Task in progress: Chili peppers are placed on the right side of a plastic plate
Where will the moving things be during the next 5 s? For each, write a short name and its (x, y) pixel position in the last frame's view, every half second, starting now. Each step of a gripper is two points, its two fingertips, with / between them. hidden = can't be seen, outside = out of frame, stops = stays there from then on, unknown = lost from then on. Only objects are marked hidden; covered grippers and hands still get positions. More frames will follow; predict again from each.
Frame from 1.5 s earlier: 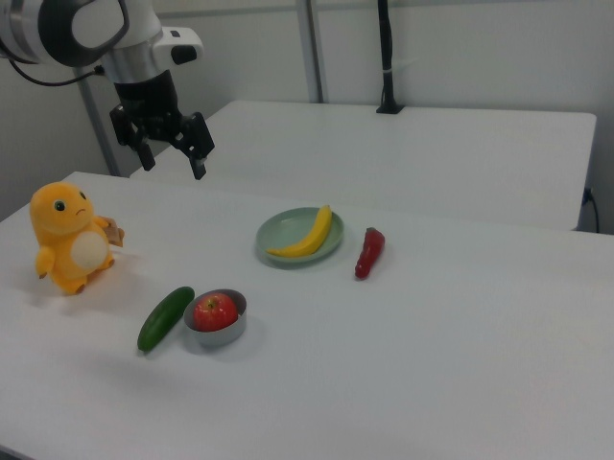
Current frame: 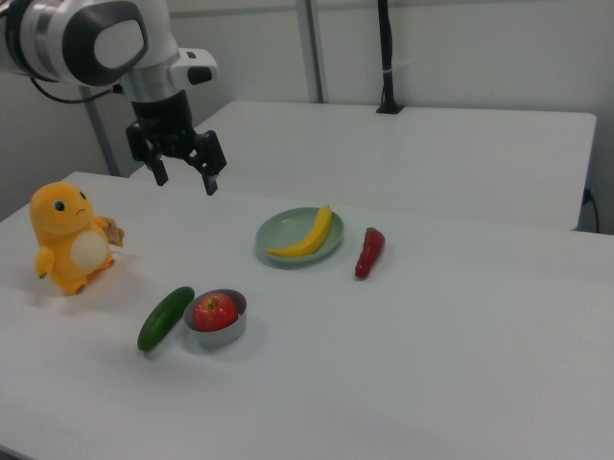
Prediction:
red chili pepper: (370, 252) (370, 252) (370, 252) (370, 252) (370, 252) (371, 250) (375, 244) (374, 241) (365, 241) (359, 241) (358, 241)
gripper: (212, 191)/(167, 184) (270, 188)/(230, 181) (330, 195)/(294, 184) (369, 218)/(335, 206) (387, 237)/(353, 226) (389, 254)/(358, 245) (384, 252)/(371, 249) (377, 239)/(365, 235) (362, 235)/(350, 232) (364, 236)/(342, 231) (367, 224)/(333, 217)

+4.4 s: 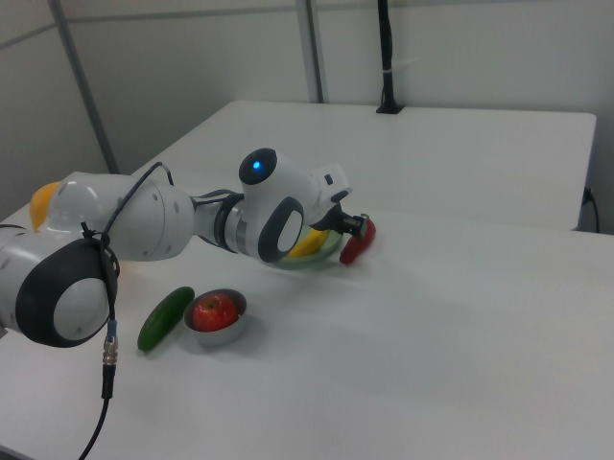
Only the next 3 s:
gripper: (361, 235)/(345, 231) (368, 232)/(334, 225) (335, 207)/(298, 200) (266, 193)/(230, 181) (187, 180)/(150, 166) (148, 193)/(109, 180) (174, 185)/(133, 173)

